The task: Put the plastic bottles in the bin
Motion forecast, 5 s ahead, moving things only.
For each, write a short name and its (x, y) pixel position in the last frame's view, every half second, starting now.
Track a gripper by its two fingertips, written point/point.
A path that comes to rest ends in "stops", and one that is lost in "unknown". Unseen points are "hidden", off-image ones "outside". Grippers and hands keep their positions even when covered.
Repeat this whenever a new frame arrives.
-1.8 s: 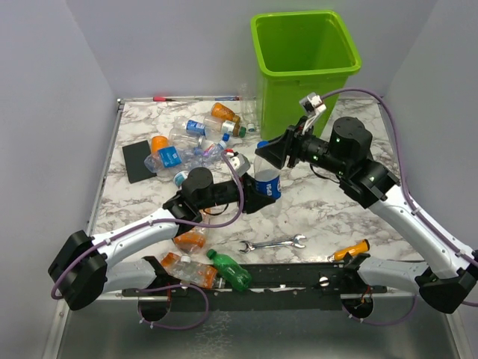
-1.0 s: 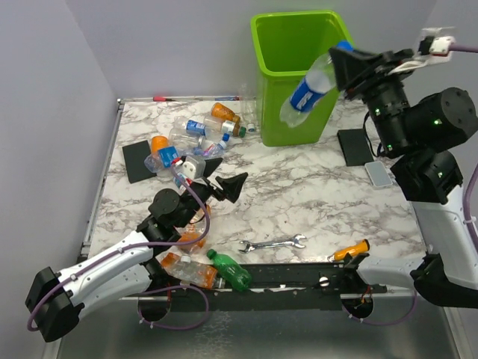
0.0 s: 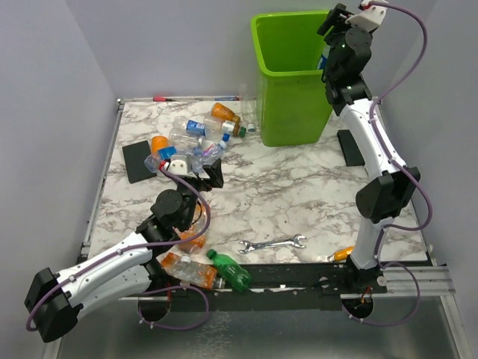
wide orange-label bottle with white cap: (192, 231) (192, 231) (192, 231) (193, 231) (204, 233) (214, 234) (220, 232) (225, 231) (225, 232) (237, 222) (252, 211)
green plastic bottle: (230, 271) (230, 271) (230, 271) (231, 271) (234, 273) (237, 276) (238, 278) stops
robot's left gripper: (191, 157)/(220, 158) (192, 158)/(220, 159) (189, 158)/(219, 159) (173, 179)/(201, 174) (180, 210)/(205, 201) (212, 209)/(236, 205) (210, 201)/(236, 199) (202, 216)/(226, 214) (203, 217)/(223, 215) (202, 216)/(223, 214) (201, 206)/(226, 204)
robot's right gripper: (332, 11)/(352, 20) (310, 4)/(333, 11) (302, 102)/(318, 94) (281, 190)/(293, 190) (281, 191)/(291, 190) (281, 192)/(291, 191) (276, 205)/(286, 204) (244, 210)/(256, 207) (228, 208)/(240, 200) (228, 208)/(234, 204) (266, 189)/(274, 189)

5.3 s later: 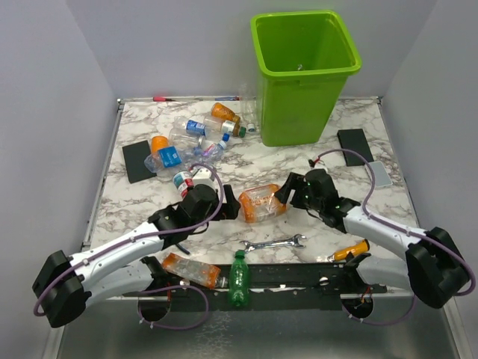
wide orange-label bottle with white cap: (261, 203) (265, 203) (272, 201) (277, 199) (279, 196) (279, 193) (274, 183) (268, 174) (262, 164) (245, 168) (237, 166)
robot's left gripper: (215, 204)/(239, 205) (239, 216)/(256, 219) (246, 217)/(260, 219) (244, 198)/(263, 198) (243, 189)/(265, 188) (248, 190)/(269, 190) (255, 199)/(274, 197) (262, 202)/(269, 201) (254, 161)/(264, 167) (236, 169)/(245, 180) (228, 160)/(239, 171)
robot's right gripper: (276, 193)/(293, 197) (274, 168)/(287, 170) (277, 187)/(287, 189) (285, 198)/(295, 203) (284, 200)/(300, 206) (284, 198)/(295, 204) (277, 207)/(282, 212) (275, 209)/(279, 214) (295, 164)/(306, 158) (270, 132)/(287, 123) (244, 144)/(261, 138)

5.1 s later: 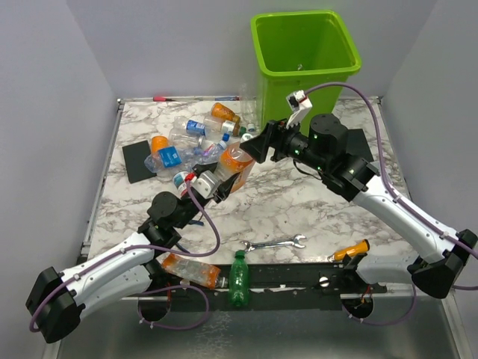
wide orange-label bottle with white cap: (235, 165) (256, 131) (276, 98) (303, 54) (307, 34) hidden hidden hidden hidden hidden hidden
robot's left gripper: (228, 160)/(240, 171) (228, 163)/(239, 173) (215, 153)/(241, 171) (181, 151)/(212, 154) (163, 155)/(195, 151) (166, 156)/(197, 152) (169, 157)/(200, 154) (191, 152)/(221, 156) (188, 162)/(217, 166) stops
robot's right gripper: (242, 143)/(259, 137) (238, 142)/(244, 140) (249, 133)/(256, 130) (341, 14)/(353, 15) (324, 11)/(333, 13) (291, 18)/(316, 23) (276, 33)/(301, 29) (266, 195)/(281, 192) (251, 246)/(267, 244) (241, 262)/(264, 266) (228, 265)/(252, 268)

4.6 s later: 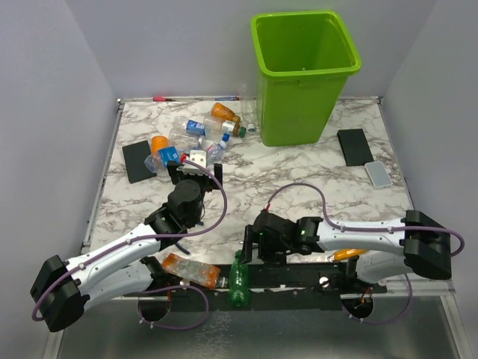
green plastic bottle: (239, 280) (239, 280) (239, 280) (238, 248) (276, 152) (271, 154) (266, 157) (262, 160) (262, 163) (262, 164) (270, 137)
robot's left gripper: (187, 161)/(216, 164) (187, 162)/(216, 165) (186, 162)/(216, 165) (182, 160)/(212, 161) (226, 129)/(250, 145) (263, 158)/(276, 178) (265, 166)/(271, 176) (262, 168)/(270, 178) (263, 169)/(272, 181) (262, 169)/(271, 180) (240, 154)/(262, 170)
robot's right gripper: (239, 262)/(262, 266) (228, 265)/(252, 268) (232, 268)/(246, 270) (233, 237)/(247, 237) (275, 142)/(288, 142) (264, 144)/(274, 140) (261, 155)/(269, 149) (271, 136)/(286, 130) (262, 135)/(271, 134) (261, 139)/(268, 138) (269, 128)/(275, 126)

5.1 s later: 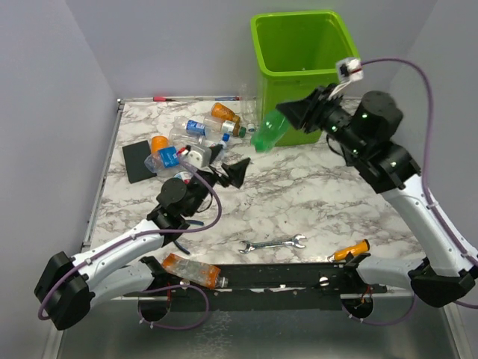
green plastic bottle: (272, 129) (321, 39) (328, 47) hidden hidden hidden hidden hidden hidden hidden hidden
clear bottle with red cap and label: (189, 191) (189, 191) (189, 191) (189, 191) hidden hidden hidden hidden (205, 150) (251, 149) (252, 157)
clear bottle with light blue label: (171, 157) (171, 157) (171, 157) (171, 157) (171, 157) (171, 157) (171, 157) (171, 157) (178, 146) (188, 155) (188, 156)
robot's left gripper: (224, 145)/(249, 157) (178, 144)/(207, 140) (175, 146)/(204, 140) (177, 146)/(206, 141) (179, 152)/(208, 148) (162, 167)/(188, 157) (173, 195)/(196, 185) (181, 195)/(192, 189) (207, 178)/(220, 175) (244, 166)/(254, 174) (249, 169)/(257, 180)
robot's right gripper: (280, 105)/(286, 103) (338, 18)/(348, 22) (333, 27)/(342, 31) (304, 25)/(329, 32) (296, 98)/(312, 90) (281, 180)/(294, 180) (281, 184)/(294, 184) (284, 184)/(297, 183) (288, 175)/(302, 170) (288, 161)/(301, 151) (270, 136)/(282, 129)

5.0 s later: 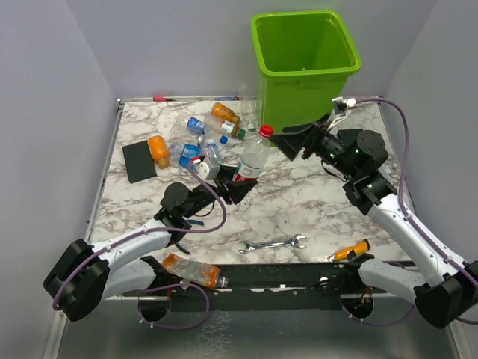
clear bottle with red cap and label: (252, 157) (252, 158) (257, 162) (265, 168) (272, 151) (311, 70) (329, 26) (309, 51) (297, 64) hidden hidden
robot's left gripper: (249, 170)/(257, 180) (250, 169)/(258, 180) (246, 165)/(261, 187) (264, 169)/(273, 190) (254, 166)/(268, 187) (204, 148)/(230, 159) (196, 150)/(223, 156) (196, 151)/(223, 157) (199, 151)/(226, 158) (200, 152)/(227, 159) (187, 152)/(215, 150)
robot's right gripper: (270, 136)/(282, 129) (256, 132)/(265, 127) (258, 131)/(262, 127) (256, 145)/(261, 140) (261, 137)/(266, 133) (333, 32)/(345, 31) outside (313, 29)/(322, 30) (296, 52)/(304, 53) (299, 38)/(319, 42) (294, 122)/(306, 117)

